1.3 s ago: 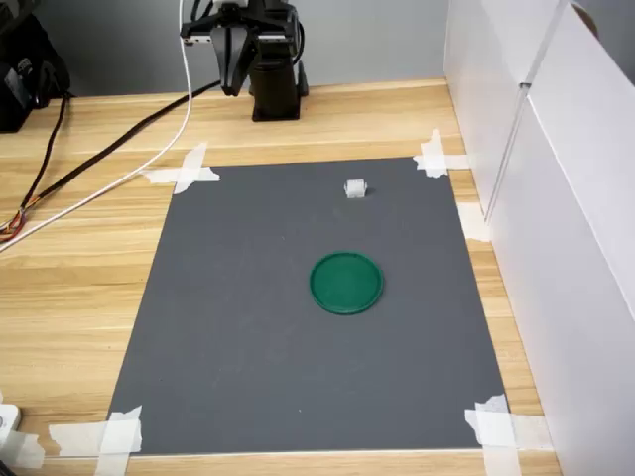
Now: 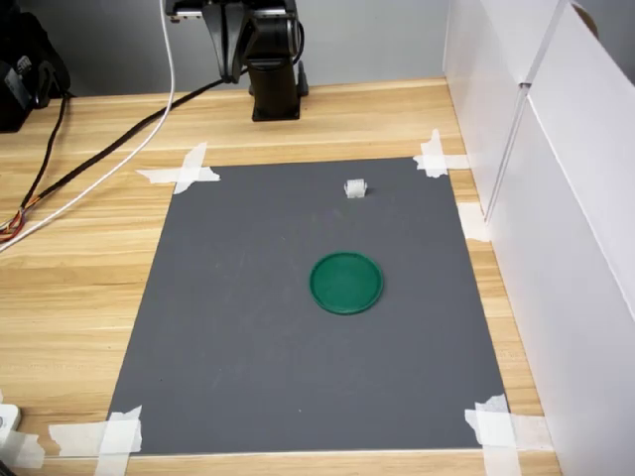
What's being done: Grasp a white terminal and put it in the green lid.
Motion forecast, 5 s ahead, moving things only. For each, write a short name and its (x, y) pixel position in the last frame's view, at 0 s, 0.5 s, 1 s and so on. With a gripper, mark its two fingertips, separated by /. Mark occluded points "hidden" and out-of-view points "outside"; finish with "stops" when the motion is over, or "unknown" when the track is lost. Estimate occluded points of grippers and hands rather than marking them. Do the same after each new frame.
white terminal: (355, 188) (355, 188) (355, 188) (355, 188) (355, 188) (355, 188) (355, 188) (360, 185) (384, 167) (372, 196) (355, 244)
gripper: (231, 84)/(231, 84) (249, 100)/(249, 100) (353, 118)/(353, 118) (373, 119)/(373, 119) (372, 133)/(368, 160) (367, 139)/(364, 172) (356, 167)/(353, 199) (355, 184)/(353, 196) (380, 170)/(379, 174) (374, 188)/(370, 193) (356, 245)/(352, 251)

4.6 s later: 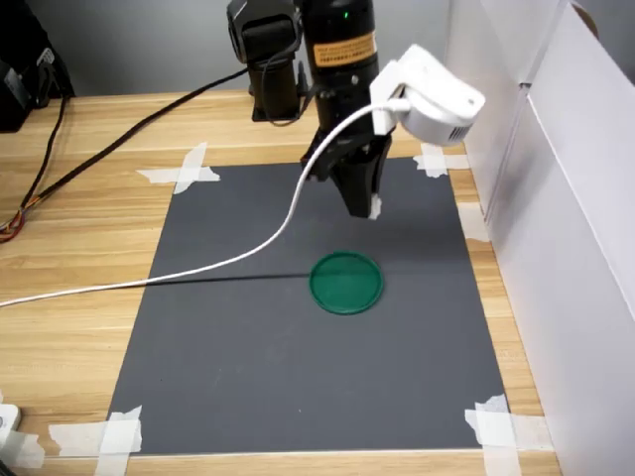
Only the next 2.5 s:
white terminal: (367, 204) (352, 254) (344, 270) (338, 270) stops
gripper: (367, 203)/(362, 209) (352, 250)/(348, 256) (346, 251)/(332, 273) (363, 240)/(335, 270) (246, 126)/(245, 126) (221, 1)/(221, 1)

